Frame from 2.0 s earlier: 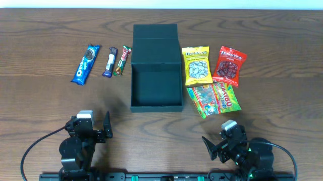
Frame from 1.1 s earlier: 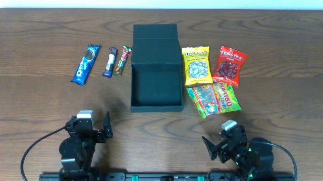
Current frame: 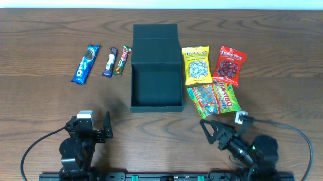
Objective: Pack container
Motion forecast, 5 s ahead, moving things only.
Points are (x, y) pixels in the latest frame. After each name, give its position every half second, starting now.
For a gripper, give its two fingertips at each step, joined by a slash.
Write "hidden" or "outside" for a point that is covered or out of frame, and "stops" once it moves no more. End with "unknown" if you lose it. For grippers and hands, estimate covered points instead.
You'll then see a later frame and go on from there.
green Haribo candy bag: (214, 99) (213, 99) (212, 99) (207, 96) (232, 70) (180, 59) (154, 64) (152, 69) (151, 80) (152, 81) (153, 82)
right gripper: (201, 121)/(214, 121) (207, 106)/(218, 100) (215, 104)/(227, 95) (218, 103)/(225, 97) (229, 71)/(230, 67) (188, 55)/(186, 50) (156, 57)/(154, 53) (149, 62)/(148, 58) (145, 73)/(144, 69) (150, 77)/(149, 72) (155, 81)/(154, 75)

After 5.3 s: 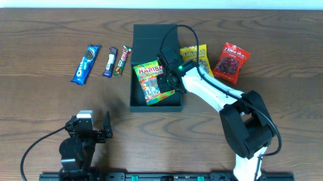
left gripper: (72, 117)/(108, 112) (72, 117)/(108, 112) (72, 117)/(108, 112) (72, 117)/(108, 112) (72, 117)/(108, 112) (72, 117)/(108, 112) (78, 105)/(115, 105) (88, 81)/(123, 86) (100, 69)/(123, 75) (110, 83)/(120, 86) (117, 91)/(119, 94)
right gripper: (158, 83)/(157, 77) (156, 82)/(155, 76) (154, 82)/(152, 76) (154, 82)/(152, 76) (163, 86)/(162, 76) (172, 90)/(172, 77) (181, 79)/(181, 63) (194, 65)/(195, 47) (193, 65)/(193, 48) (176, 71)/(174, 57) (163, 81)/(159, 68)

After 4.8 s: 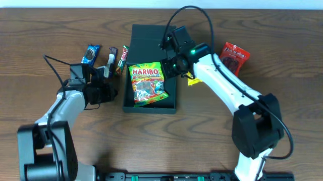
green Haribo candy bag: (148, 84) (148, 84) (144, 86) (144, 88) (146, 88) (148, 87) (148, 86) (148, 86) (148, 86) (145, 88) (143, 89)
right gripper: (166, 75)/(163, 62) (158, 88)/(154, 77) (150, 99)/(145, 89) (142, 89)/(136, 79) (139, 84)/(133, 73) (148, 81)/(143, 69) (162, 72)/(158, 59) (162, 71)/(157, 59) (159, 73)/(153, 61) (153, 75)/(148, 67) (148, 78)/(144, 73)

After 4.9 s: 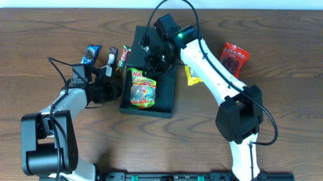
green Haribo candy bag: (142, 88) (145, 92) (149, 92) (148, 92) (146, 91) (143, 91) stops
blue Oreo pack: (86, 64) (86, 64) (86, 64) (86, 64) (86, 64) (86, 64) (86, 64) (86, 64) (87, 64) (88, 61) (90, 45)
left gripper: (120, 89)/(122, 92) (120, 89)/(122, 92) (120, 89)/(122, 92) (120, 89)/(122, 92) (120, 89)/(122, 92) (120, 89)/(122, 92) (104, 75)/(107, 81) (82, 68)/(91, 75) (79, 68)/(90, 74) (82, 64)/(92, 67) (86, 50)/(95, 53)
right gripper: (148, 76)/(144, 72) (149, 84)/(144, 75) (146, 88)/(141, 76) (151, 96)/(145, 83) (148, 94)/(142, 81) (145, 91)/(139, 78) (164, 56)/(159, 41) (192, 43)/(190, 25) (192, 43)/(190, 25) (197, 42)/(196, 24) (225, 37)/(227, 18)

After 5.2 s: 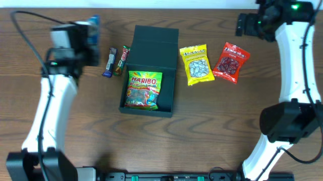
blue Oreo pack: (91, 38) (152, 75) (164, 91) stops
yellow candy bag: (197, 64) (197, 64) (197, 64) (197, 64) (197, 64) (197, 64) (196, 65) (196, 64) (183, 51) (153, 57) (141, 82)
left gripper: (87, 44)/(97, 47) (147, 76)/(157, 79) (159, 90)/(170, 93) (139, 78)/(153, 81) (105, 58)/(124, 60) (89, 49)/(110, 51) (87, 49)/(107, 50) (85, 48)/(105, 50) (75, 46)/(92, 47) (67, 45)/(83, 44) (67, 45)/(83, 44)
right gripper: (237, 35)/(239, 15) (248, 29)/(253, 9) (248, 28)/(253, 8) (238, 31)/(243, 12) (222, 35)/(226, 19) (206, 46)/(209, 31) (194, 57)/(195, 46) (197, 53)/(196, 46) (186, 42)/(183, 37) (156, 49)/(154, 44) (140, 69)/(138, 64)

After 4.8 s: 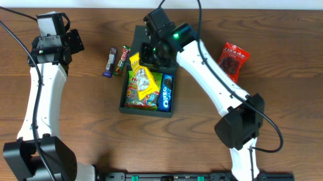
yellow candy bag: (143, 76) (138, 92) stops
red candy bag: (231, 63) (231, 63) (231, 63) (231, 63) (231, 63) (231, 63) (230, 63) (230, 61) (225, 59) (183, 71) (140, 83)
left gripper: (67, 45)/(83, 44) (67, 44)/(84, 43) (69, 44)/(85, 43) (70, 44)/(86, 42) (71, 44)/(87, 43) (74, 45)/(90, 44) (85, 50)/(98, 49) (94, 53)/(105, 52) (91, 53)/(102, 52) (84, 53)/(95, 51) (77, 53)/(87, 51)
right gripper: (142, 63)/(141, 58) (138, 78)/(134, 73) (146, 84)/(142, 73) (147, 92)/(142, 78) (171, 86)/(169, 72) (215, 70)/(217, 56) (230, 65)/(235, 52) (230, 66)/(234, 55) (229, 60)/(231, 52) (186, 70)/(187, 62) (144, 79)/(142, 72)

